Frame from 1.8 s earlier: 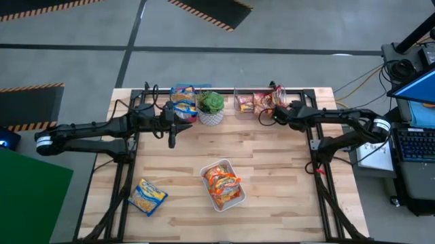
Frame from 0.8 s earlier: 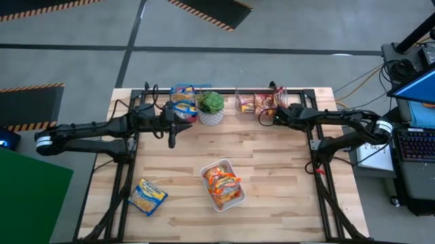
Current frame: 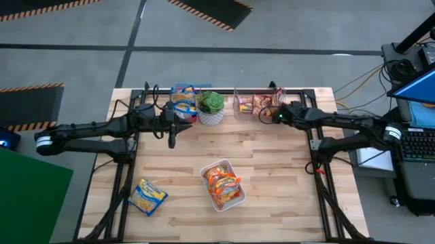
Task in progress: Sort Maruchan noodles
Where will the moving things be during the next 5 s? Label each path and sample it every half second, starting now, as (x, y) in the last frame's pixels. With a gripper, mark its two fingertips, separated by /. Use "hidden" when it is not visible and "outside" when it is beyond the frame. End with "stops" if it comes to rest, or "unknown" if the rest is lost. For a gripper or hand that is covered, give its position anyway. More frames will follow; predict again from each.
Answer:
orange noodle packet: (284, 114) (284, 113) (282, 122) (280, 132) (277, 142) (274, 142) (274, 142) (274, 142) (264, 141) (255, 140) (244, 143)
robot's right gripper: (287, 116)/(287, 116) (279, 103)/(279, 103) (294, 105)/(294, 105) (296, 118)/(296, 118) (281, 141)/(281, 141) (267, 135)/(268, 135) (264, 142)/(272, 142) (262, 144)/(270, 142) (261, 144)/(265, 142) (257, 138)/(257, 138) (243, 146)/(243, 146)

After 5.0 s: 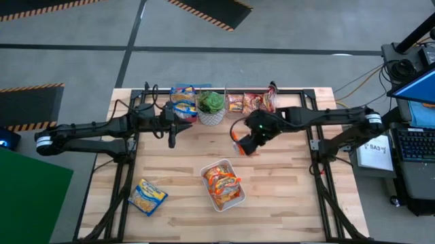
orange noodle packet: (244, 143) (241, 178) (238, 174) (226, 178) (223, 179) (225, 180) (227, 181) (226, 184) (223, 186) (220, 186) (219, 187)
robot's left gripper: (192, 123)/(192, 125) (192, 123)/(192, 125) (192, 127)/(192, 129) (190, 139)/(190, 140) (197, 158)/(197, 159) (203, 159)/(204, 161) (206, 162)/(206, 163) stops
robot's right gripper: (243, 146)/(243, 146) (243, 185)/(243, 184) (241, 175)/(242, 175) (228, 189)/(228, 189) (225, 190)/(225, 190) (227, 189)/(227, 189) (224, 192)/(224, 191) (223, 192)/(224, 190) (223, 191)/(225, 186) (220, 176)/(220, 176) (221, 174)/(221, 174)

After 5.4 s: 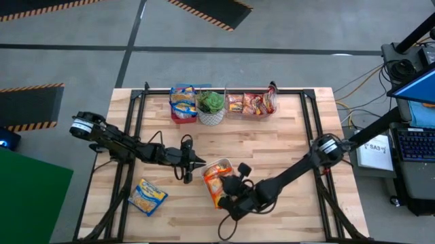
orange noodle packet: (220, 190) (223, 192) (228, 192) stops
blue noodle packet: (148, 197) (148, 197) (148, 197) (148, 197) (148, 197) (148, 198) (148, 198) hidden (173, 167) (178, 140) (182, 114)
robot's left gripper: (206, 163)/(206, 165) (206, 165)/(206, 167) (203, 173)/(203, 174) (173, 186)/(174, 187) (156, 197)/(158, 198) (149, 198)/(157, 204) (150, 200)/(156, 206) (158, 195)/(158, 196) (175, 166)/(175, 166) (177, 114)/(177, 114) (176, 97)/(176, 97)
robot's right gripper: (221, 177)/(221, 177) (223, 171)/(223, 171) (237, 157)/(237, 157) (248, 141)/(248, 141) (260, 137)/(260, 137) (263, 136)/(263, 136) stops

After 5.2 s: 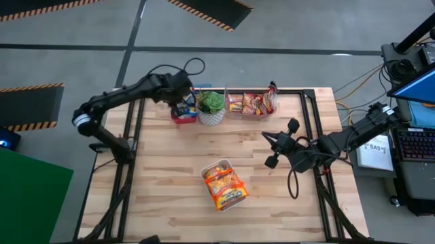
robot's left gripper: (176, 98)/(176, 98) (186, 102)/(186, 103) (180, 100)/(181, 104) (183, 97)/(185, 102) (185, 106)/(185, 107) (178, 99)/(179, 101) (178, 115)/(178, 116) (171, 118)/(172, 120) (169, 120)/(169, 122) (171, 129)/(171, 131) (171, 128)/(171, 130)
robot's right gripper: (262, 133)/(262, 133) (262, 133)/(262, 133) (262, 133)/(262, 133) (262, 133)/(262, 133) (262, 133)/(262, 133) (262, 135)/(262, 135) (252, 136)/(252, 136) (267, 126)/(267, 126) (281, 125)/(281, 125) (277, 134)/(277, 134) (275, 134)/(275, 134)

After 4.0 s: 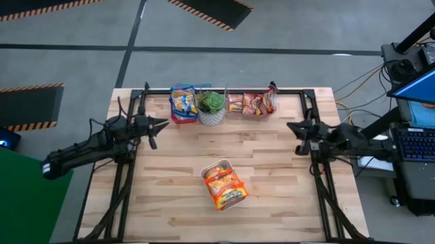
robot's left gripper: (169, 120)/(169, 122) (171, 129)/(171, 131) stops
robot's right gripper: (281, 125)/(281, 125) (277, 134)/(277, 134) stops

